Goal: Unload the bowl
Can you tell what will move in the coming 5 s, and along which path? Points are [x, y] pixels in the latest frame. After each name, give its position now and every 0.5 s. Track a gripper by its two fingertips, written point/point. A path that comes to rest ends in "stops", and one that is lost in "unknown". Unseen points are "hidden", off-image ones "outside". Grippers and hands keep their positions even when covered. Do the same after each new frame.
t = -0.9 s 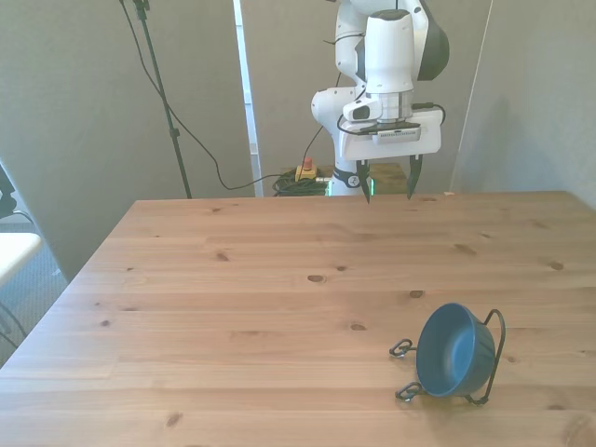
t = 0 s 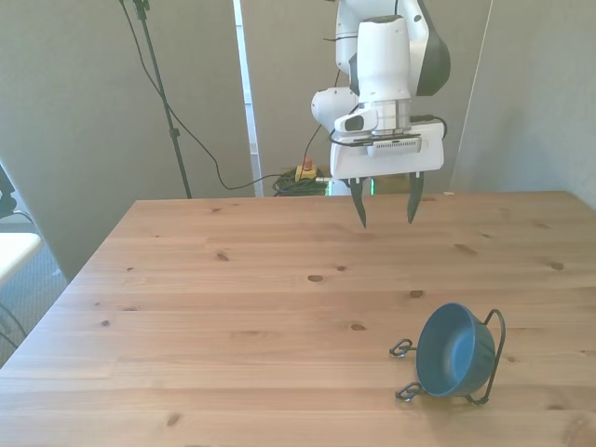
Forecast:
blue bowl: [454, 350] [454, 350] [454, 350] [454, 350] [454, 350] [454, 350] [454, 350] [452, 349] [442, 340] [439, 306] [446, 271]
gripper: [366, 225]/[408, 221] [363, 263]/[412, 256] [398, 295]/[449, 283] [412, 308]/[461, 293] [429, 323]/[473, 301] [446, 338]/[487, 312] [453, 337]/[489, 311] [462, 330]/[481, 317] [470, 321]/[474, 318] [467, 297]/[467, 297] [468, 253]/[468, 253]

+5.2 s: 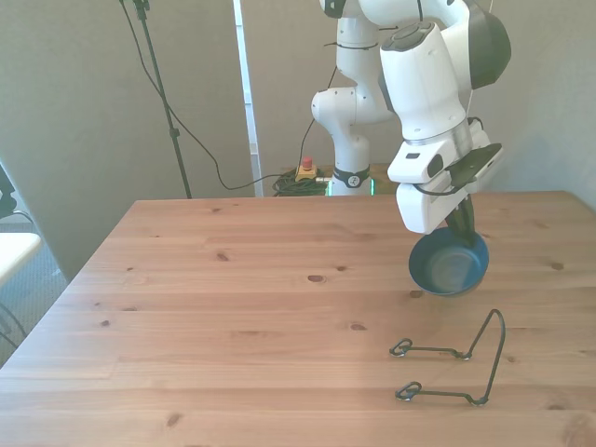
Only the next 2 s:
blue bowl: [449, 262] [418, 255] [387, 249] [367, 251] [365, 253]
gripper: [469, 243]/[469, 243] [434, 239]/[434, 239] [412, 242]/[412, 242] [389, 243]/[389, 243] [386, 248]/[392, 246]

